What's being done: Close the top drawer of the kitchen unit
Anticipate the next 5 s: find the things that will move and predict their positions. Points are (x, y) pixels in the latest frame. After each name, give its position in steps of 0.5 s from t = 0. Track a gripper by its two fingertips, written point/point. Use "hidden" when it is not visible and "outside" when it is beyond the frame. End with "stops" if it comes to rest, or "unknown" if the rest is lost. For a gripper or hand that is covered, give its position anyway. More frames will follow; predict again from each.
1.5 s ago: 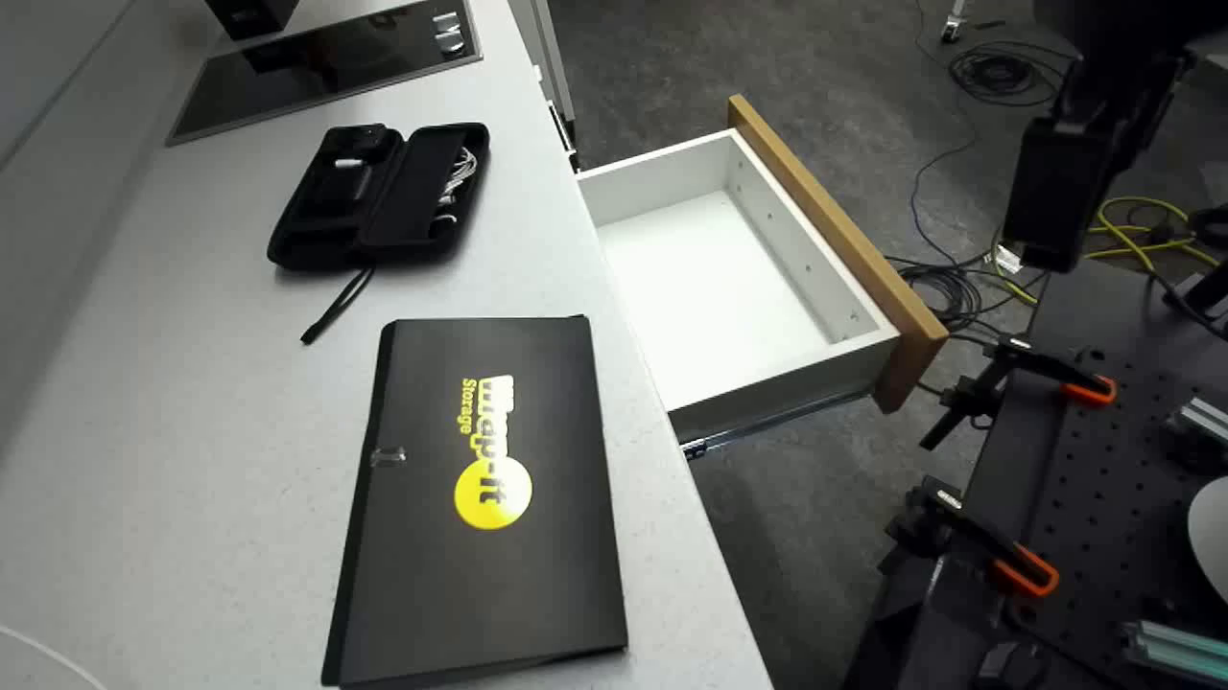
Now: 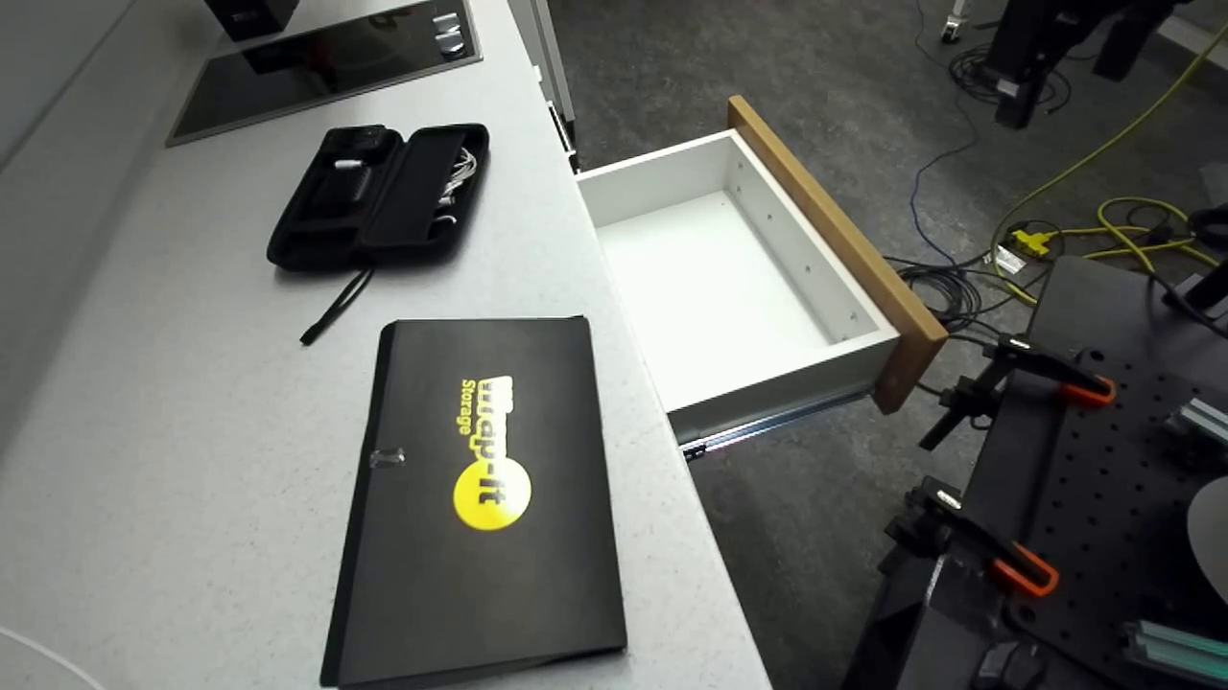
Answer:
white drawer with wooden front: (744, 276) (744, 276) (744, 276) (744, 276) (744, 276) (744, 276) (744, 276) (729, 280) (696, 289) (662, 299) (647, 303)
gripper: (1104, 69)/(1011, 113) (1076, 73)/(985, 114) (1000, 86)/(913, 112) (943, 118)/(864, 139) (917, 147)/(845, 167) (924, 156)/(852, 177) (905, 164)/(836, 180) (864, 196)/(801, 207) (821, 219)/(761, 233) (786, 222)/(728, 238) (789, 220)/(731, 236)

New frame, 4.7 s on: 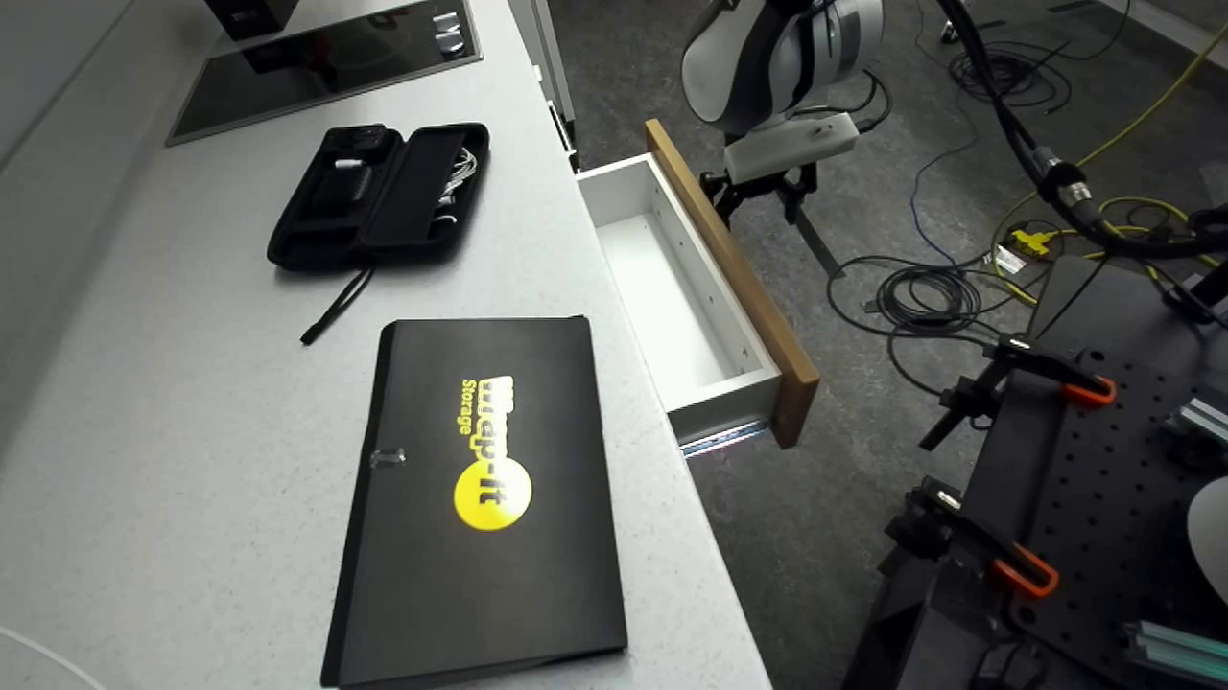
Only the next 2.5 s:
white drawer with wooden front: (647, 303) (640, 305) (602, 317) (556, 332) hidden hidden
gripper: (788, 221)/(730, 237) (785, 220)/(727, 236) (747, 237)/(691, 255) (682, 268)/(626, 284) (674, 276)/(619, 291) (674, 277)/(620, 292)

